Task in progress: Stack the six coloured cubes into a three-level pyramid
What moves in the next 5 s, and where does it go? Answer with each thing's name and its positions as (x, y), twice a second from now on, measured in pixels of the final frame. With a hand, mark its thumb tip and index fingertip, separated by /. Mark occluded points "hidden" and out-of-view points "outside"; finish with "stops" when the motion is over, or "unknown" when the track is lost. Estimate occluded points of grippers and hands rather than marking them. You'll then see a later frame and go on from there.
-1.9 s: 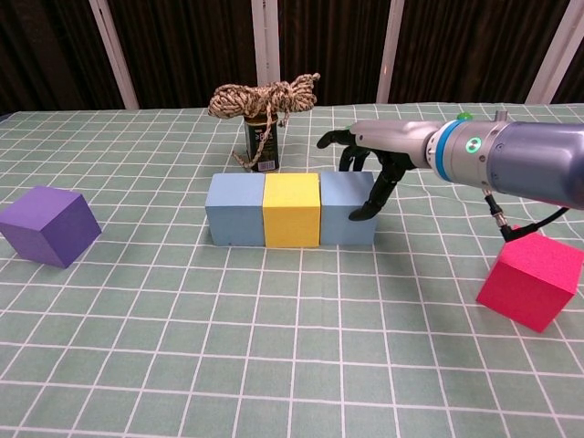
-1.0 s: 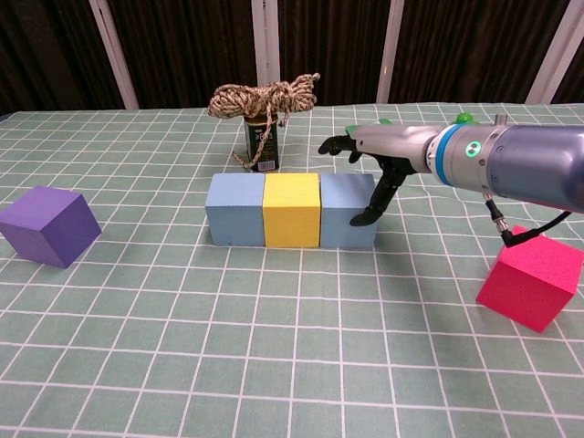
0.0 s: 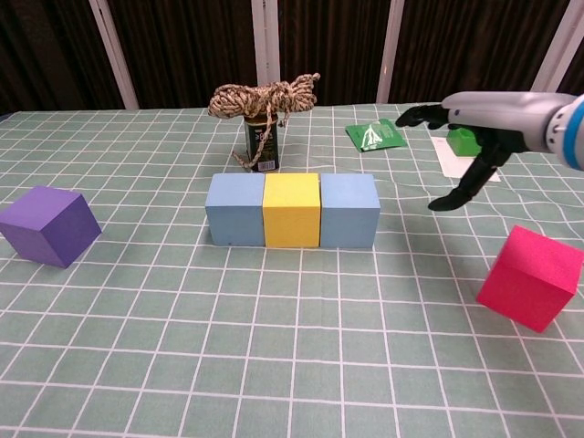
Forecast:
left robot hand: outside outside (6, 150)/(38, 52) (33, 159)/(69, 77) (82, 180)/(123, 112) (135, 205)/(179, 143) (163, 226)/(207, 166) (160, 233)/(203, 173) (165, 238)/(208, 177) (167, 233)/(209, 170) (173, 235)/(215, 171)
right robot hand: (430, 207)/(397, 124) (520, 196)/(491, 106) (544, 187)/(517, 95) (549, 182)/(524, 92) (548, 183)/(522, 96) (546, 184)/(520, 98) (546, 178)/(523, 92) (543, 176)/(521, 90) (541, 178)/(519, 93) (537, 182)/(514, 97) (536, 183)/(512, 98)

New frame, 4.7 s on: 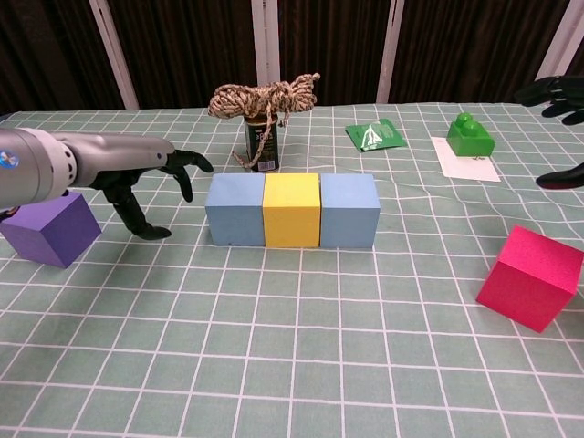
left robot hand: (170, 234)/(212, 171) (176, 235)/(217, 172) (183, 236)/(224, 172) (189, 236)/(229, 172) (193, 238)/(232, 173) (191, 236)/(231, 171) (153, 222)/(196, 139) (93, 171)/(120, 67) outside outside outside
right robot hand: (537, 182)/(514, 97) (535, 184)/(511, 99) (534, 186)/(509, 101) (532, 187)/(508, 101) (531, 186)/(507, 101) (531, 188)/(508, 102) (533, 190)/(509, 104) (538, 199)/(510, 112) (568, 241)/(510, 146) (582, 297)/(508, 200) (573, 309)/(500, 210)

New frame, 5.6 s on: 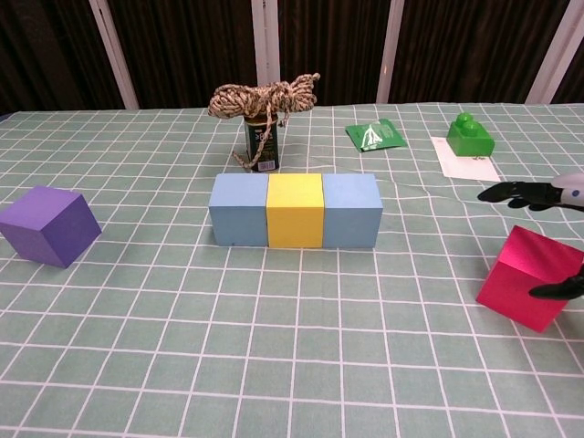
red cube: (532, 278) (537, 272) (541, 259) (536, 252) (532, 252) (532, 245) (532, 241) (531, 241) (527, 234) (514, 210) (478, 159)
right robot hand: (530, 293)/(479, 197) (545, 289)/(501, 197) (568, 273)/(527, 186) (555, 261)/(515, 174) (543, 269)/(502, 182) (544, 258)/(509, 174) (544, 250)/(513, 168) (534, 252)/(501, 169) (528, 243)/(496, 159) (514, 219)/(485, 132) (477, 168)/(445, 78)

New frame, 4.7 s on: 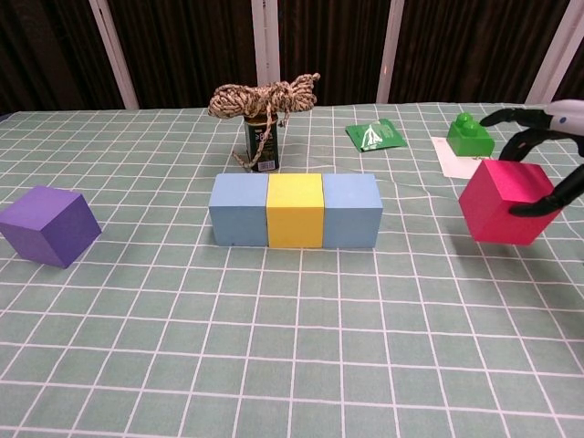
red cube: (509, 202) (463, 138) (390, 148) (356, 147) (349, 147) (335, 148) (323, 153) (323, 154) (321, 157) (321, 160) (321, 163)
right robot hand: (510, 211)/(481, 123) (461, 146)/(427, 55) (384, 156)/(346, 67) (344, 154)/(315, 71) (331, 145)/(322, 75) (318, 145)/(313, 76) (307, 153)/(298, 81) (307, 155)/(297, 82) (305, 160)/(292, 83) (304, 164)/(291, 86) (305, 166)/(292, 89)

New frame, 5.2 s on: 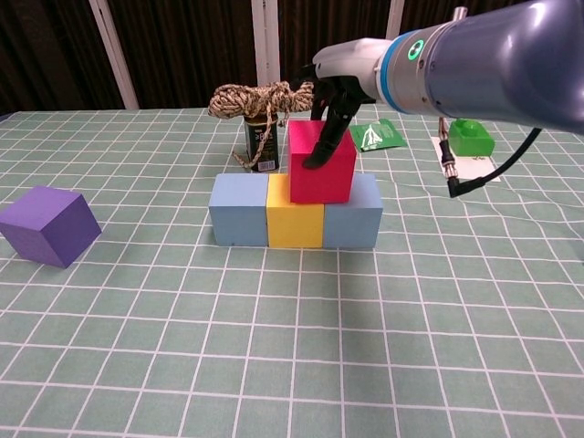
red cube: (321, 162) (326, 162) (329, 164) stops
right robot hand: (305, 165)/(292, 89) (309, 164)/(296, 88) (313, 167)/(299, 91) (315, 171)/(301, 94) (318, 173)/(301, 97) (319, 177)/(300, 102) (321, 180)/(301, 105) (384, 152)/(363, 70) (523, 154)/(506, 65) (551, 160)/(539, 68) (573, 163)/(563, 70)

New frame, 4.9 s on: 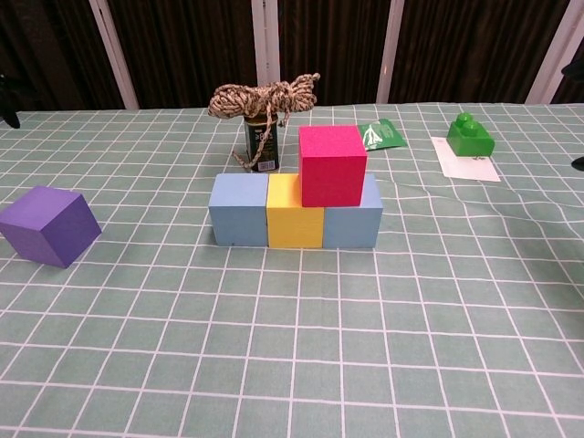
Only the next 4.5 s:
purple cube: (48, 226) (48, 226) (48, 226) (49, 226) (54, 217) (64, 201) (90, 127) (145, 121) (200, 146) (223, 153)
left robot hand: (0, 183)/(40, 94) (1, 216)/(67, 135) (9, 235)/(88, 159) (16, 237)/(94, 169) (23, 224)/(96, 162) (35, 207)/(99, 144) (60, 130)/(122, 64) (123, 120)/(176, 62) (182, 145)/(235, 89) (210, 153)/(256, 97)
right robot hand: (572, 164)/(562, 71) (574, 166)/(565, 74) (574, 169)/(566, 78) (572, 174)/(564, 83) (569, 177)/(560, 86) (565, 179)/(556, 88) (561, 170)/(551, 79) (566, 157)/(560, 66) (564, 153)/(558, 65) (564, 145)/(559, 59)

